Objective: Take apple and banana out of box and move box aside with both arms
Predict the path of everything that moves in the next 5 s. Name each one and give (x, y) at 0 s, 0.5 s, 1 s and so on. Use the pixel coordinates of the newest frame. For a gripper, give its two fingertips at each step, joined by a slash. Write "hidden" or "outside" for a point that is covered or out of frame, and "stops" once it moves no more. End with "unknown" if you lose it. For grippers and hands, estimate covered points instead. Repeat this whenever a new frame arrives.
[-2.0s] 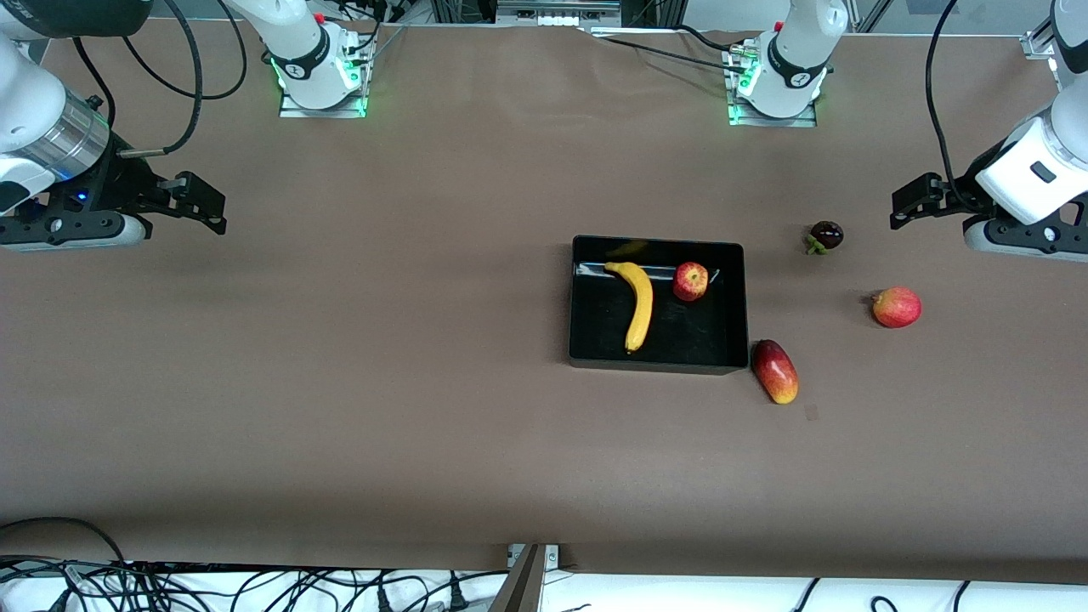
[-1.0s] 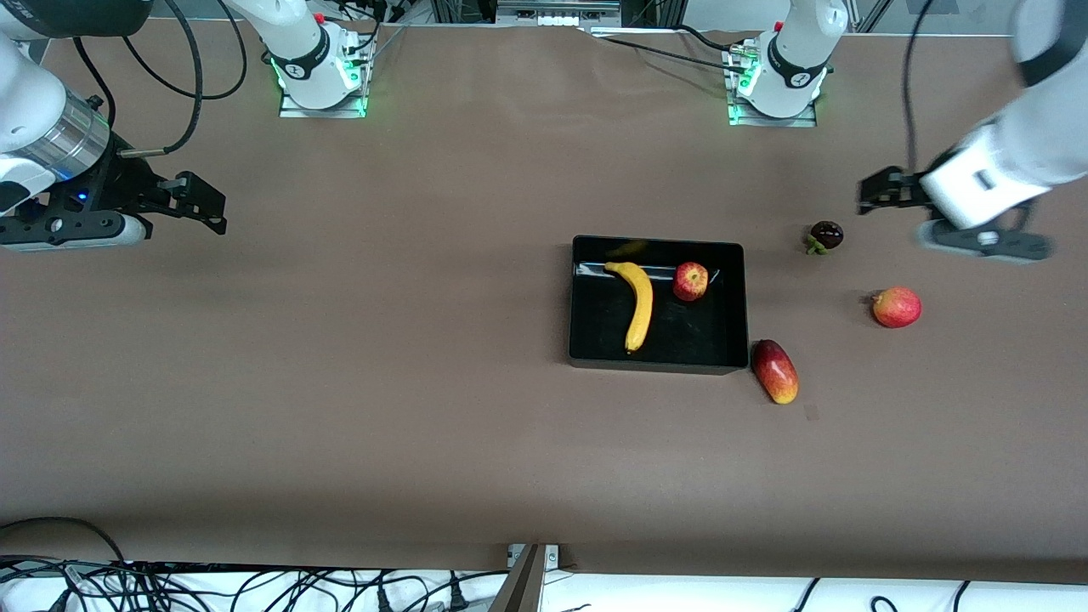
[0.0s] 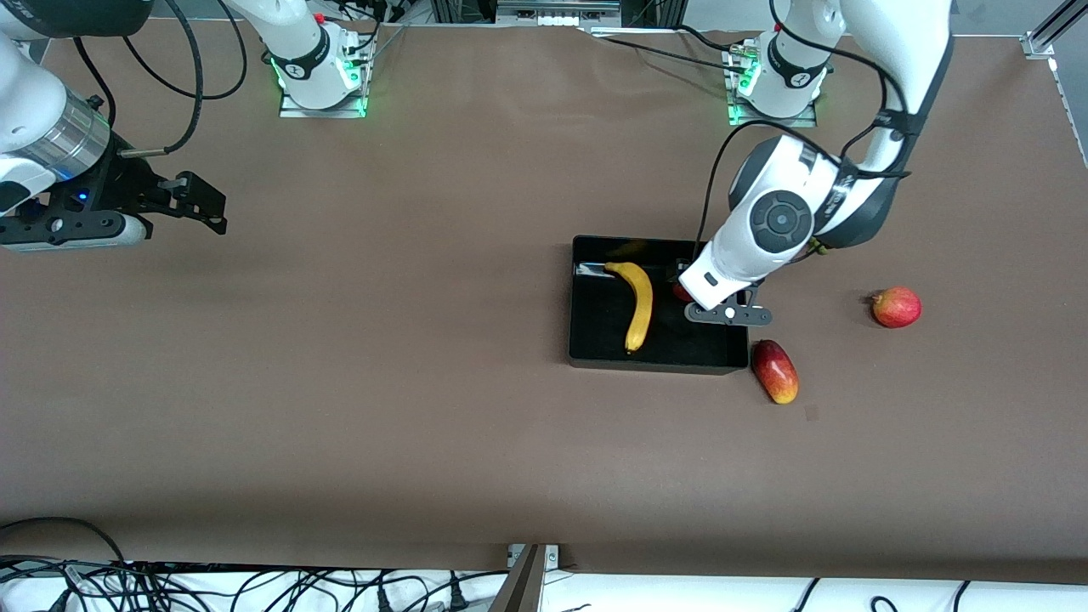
red apple: (690, 280) hidden hidden hidden (806, 274) (788, 279) (784, 280) hidden (784, 280) stops
robot's left gripper: (679, 282)/(727, 285) (667, 281)/(711, 286) (670, 284)/(699, 287) (691, 281)/(724, 283) (770, 277)/(806, 281) (780, 287)/(810, 295) (768, 278)/(809, 290) (748, 277)/(797, 290) (626, 285)/(672, 289) (620, 299)/(663, 303) (623, 299)/(645, 301)

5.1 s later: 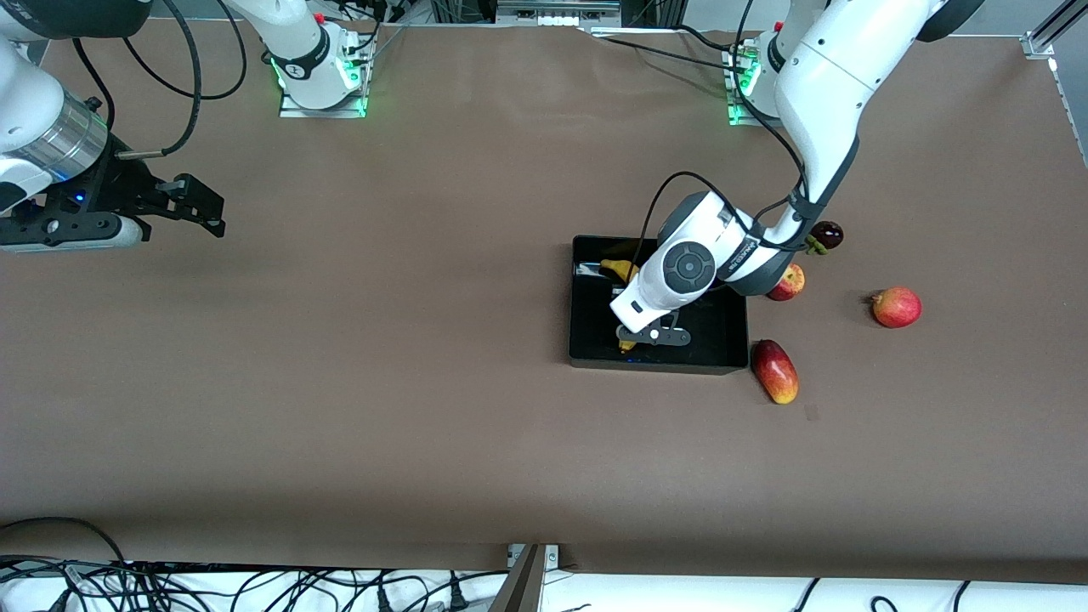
yellow banana: (629, 303) (703, 307) (776, 311) (847, 339) (831, 345) stops
black box: (658, 304) (658, 304) (658, 304) (658, 304) (658, 304) (658, 304) (658, 304) (658, 304) (658, 305) (656, 309) (640, 322)
robot's left gripper: (629, 300)/(645, 301) (655, 297)/(672, 298) (767, 304)/(786, 305) (849, 338)/(867, 341) (828, 344)/(850, 349) (842, 333)/(893, 345) (884, 279)/(950, 290) (917, 223)/(990, 229) (911, 220)/(982, 226) stops
robot's right gripper: (152, 235)/(219, 232) (152, 235)/(219, 232) (152, 237)/(220, 233) (178, 248)/(242, 243) (224, 259)/(283, 251) (338, 267)/(394, 257) (470, 270)/(520, 271) (543, 272)/(590, 275) (556, 290)/(587, 292) (571, 294)/(574, 295) (553, 305)/(555, 305)

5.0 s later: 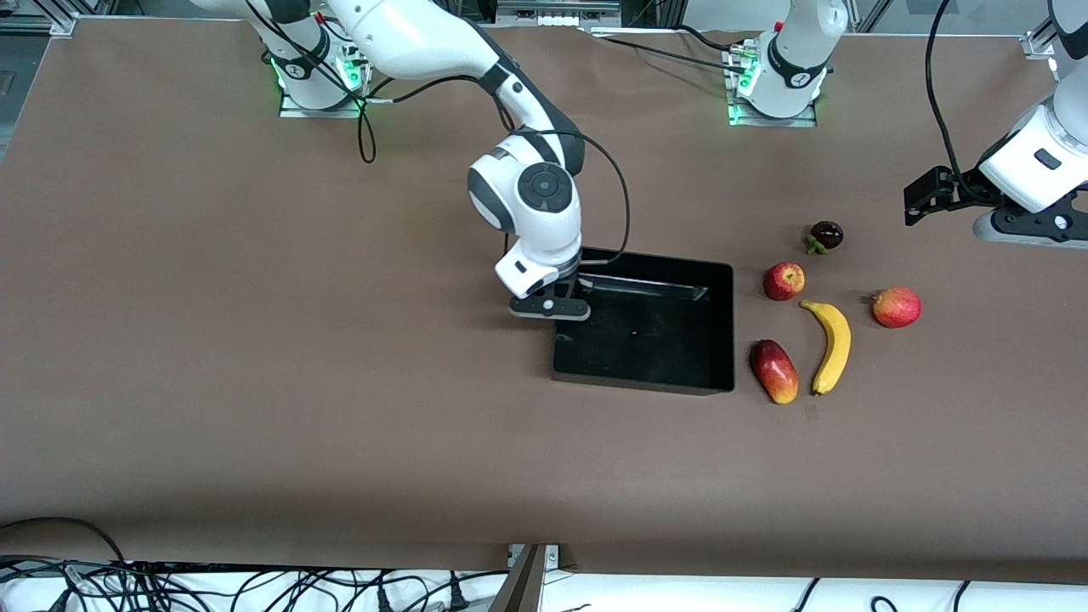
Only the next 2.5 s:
black box: (644, 321) (556, 335) (411, 321) (384, 320) (357, 319) (330, 318)
robot's right gripper: (556, 304)/(558, 304) (456, 334)/(458, 333) (316, 328)/(318, 328) (257, 315)/(260, 314) (251, 316)/(253, 316) (233, 331)/(265, 327)

